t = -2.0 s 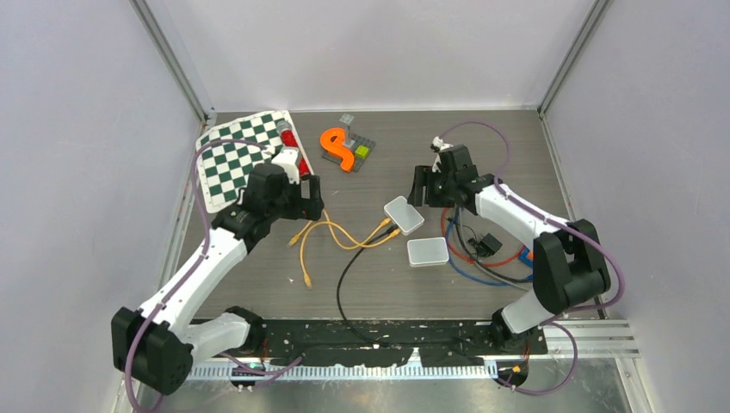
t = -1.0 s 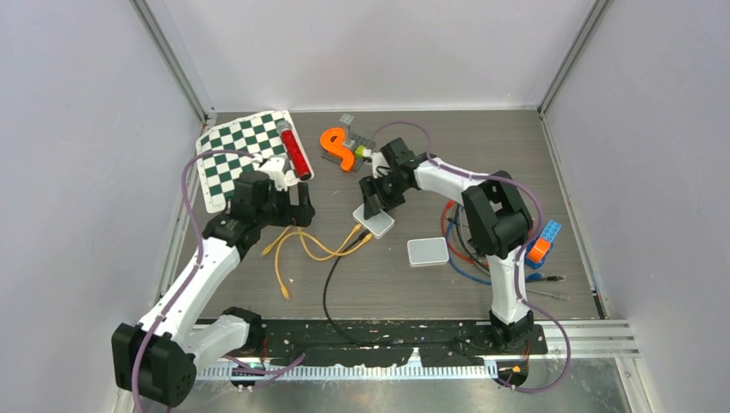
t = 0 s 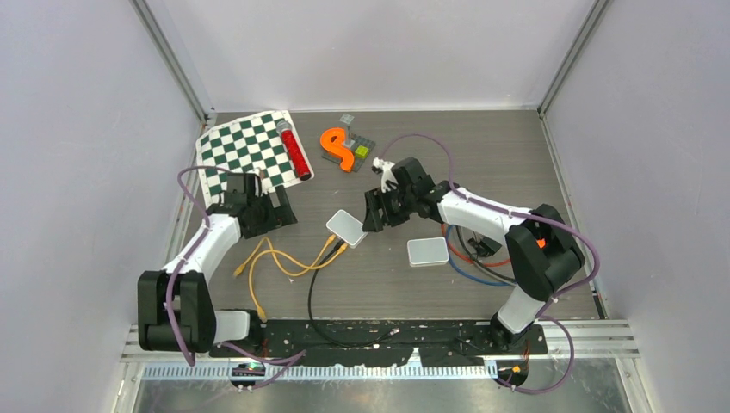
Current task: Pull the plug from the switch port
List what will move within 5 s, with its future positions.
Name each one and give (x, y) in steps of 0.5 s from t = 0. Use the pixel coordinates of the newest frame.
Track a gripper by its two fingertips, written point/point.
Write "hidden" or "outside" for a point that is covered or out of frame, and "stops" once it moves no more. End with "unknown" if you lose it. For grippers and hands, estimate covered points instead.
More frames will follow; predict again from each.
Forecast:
white network switch: (347, 228) (347, 227) (349, 226) (350, 228) (350, 233) (349, 235) (349, 235) (342, 241) (335, 247) stops
yellow ethernet cable: (286, 258) (295, 262) (312, 274) (324, 283) (323, 287) (319, 290) (319, 290) (318, 292) (315, 295) stops
yellow ethernet cable: (283, 268) (285, 272) (303, 281) (319, 289) (323, 295) (323, 299) (323, 299) (320, 302) (317, 306) stops
black ethernet cable: (333, 314) (334, 314) (363, 315) (385, 317) (392, 318) stops
robot's left gripper: (266, 230)/(295, 220) (280, 250)/(304, 234) (299, 264)/(322, 250) (308, 277)/(330, 265) (327, 282)/(348, 278) (309, 263)/(338, 262) (314, 240)/(339, 235) (324, 242)/(343, 238) (304, 255)/(330, 251) (291, 221)/(322, 228) (300, 210)/(324, 234)
robot's right gripper: (364, 229)/(381, 223) (365, 237)/(382, 236) (357, 234)/(374, 235) (355, 234)/(370, 234) (354, 236)/(369, 236) (353, 238)/(368, 238) (355, 233)/(372, 232) (348, 236)/(360, 233) (341, 244)/(354, 239) (363, 233)/(377, 230) (363, 237)/(377, 237)

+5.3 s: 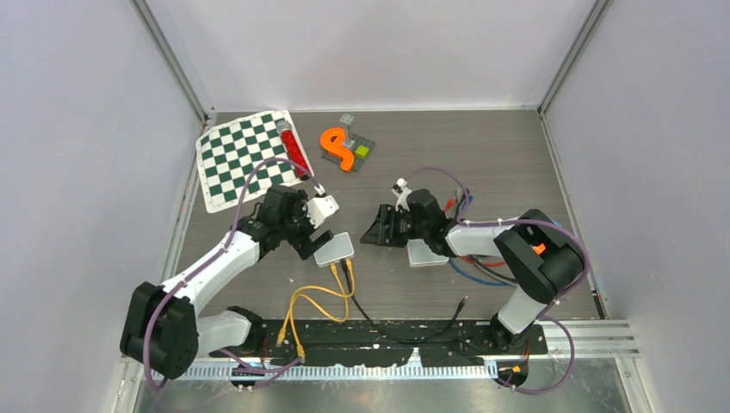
robot's left gripper: (302, 218)/(319, 246) (311, 231)/(324, 258) (313, 238)/(324, 265) (314, 241)/(323, 266) stops
robot's right gripper: (361, 240)/(373, 242) (360, 244)/(373, 246) (354, 249)/(366, 251) (348, 252)/(360, 255) (347, 256)/(354, 257) stops

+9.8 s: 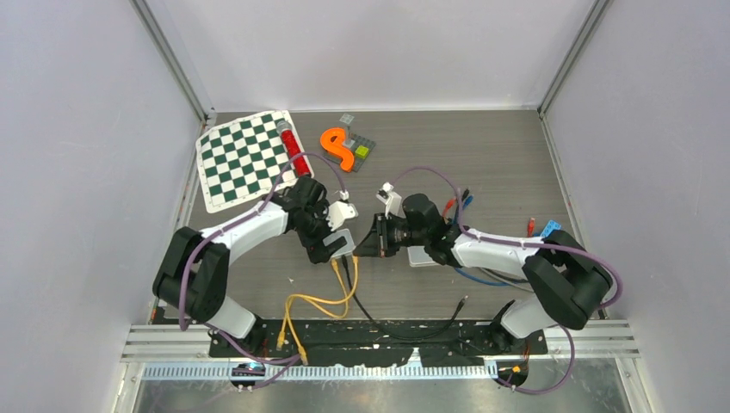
yellow ethernet cable: (316, 305) (361, 327) (379, 295) (369, 263) (369, 259) (371, 259) (376, 258) (387, 255) (391, 254) stops
robot's left gripper: (316, 233)/(328, 260) (303, 209)/(323, 235) (282, 194)/(313, 211) (279, 196)/(311, 210) (289, 202)/(317, 220) (287, 200)/(316, 219) (271, 199)/(303, 214) (300, 212)/(323, 237) (313, 226)/(328, 253) (314, 230)/(327, 257) (315, 232)/(328, 260)
robot's right gripper: (355, 254)/(356, 253) (375, 256)/(376, 256) (402, 229)/(403, 229) (395, 204)/(396, 203) (384, 198)/(395, 195) (363, 214)/(371, 211) (339, 256)/(345, 253) (355, 264)/(363, 262) (353, 257)/(362, 257) (347, 256)/(356, 256) (345, 257)/(354, 258)

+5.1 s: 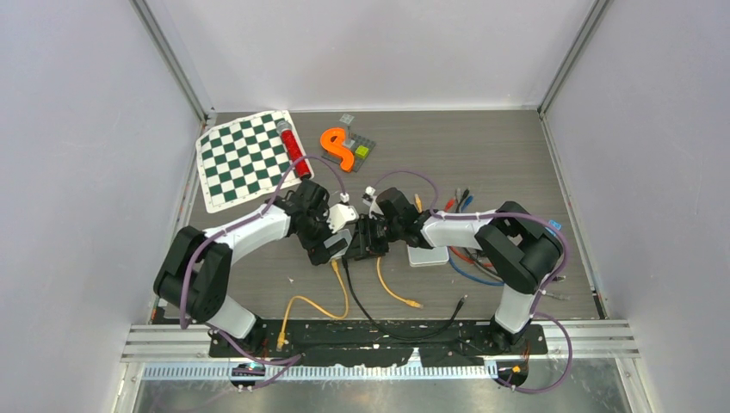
robot's right gripper: (345, 258)/(354, 258) (344, 261)/(352, 263) (341, 258)/(347, 260) (342, 258)/(345, 259) (342, 259)/(344, 259) (339, 257)/(344, 259) (342, 258)/(343, 259) (343, 260)/(344, 260) (344, 262)/(345, 262) (343, 273)/(343, 273) (349, 269)/(350, 269)

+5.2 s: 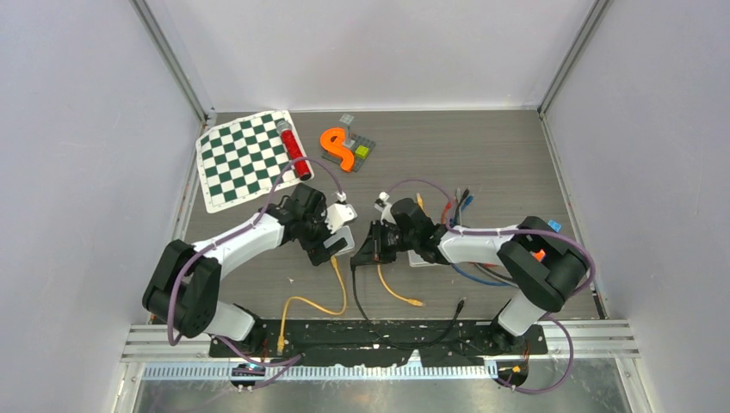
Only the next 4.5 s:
black ethernet cable: (394, 325) (382, 288) (374, 254) stops
robot's left gripper: (314, 231)/(328, 258) (299, 218)/(320, 244) (275, 198)/(307, 214) (284, 204)/(313, 223) (315, 217)/(333, 243) (311, 227)/(325, 255) (315, 233)/(326, 256) stops
robot's right gripper: (354, 262)/(355, 262) (367, 224)/(368, 225) (375, 173)/(376, 174) (385, 175)/(394, 181) (378, 226)/(387, 230) (358, 253)/(365, 255) (349, 259)/(356, 261) (340, 254)/(346, 256) (332, 256)/(340, 260) (330, 256)/(333, 258)

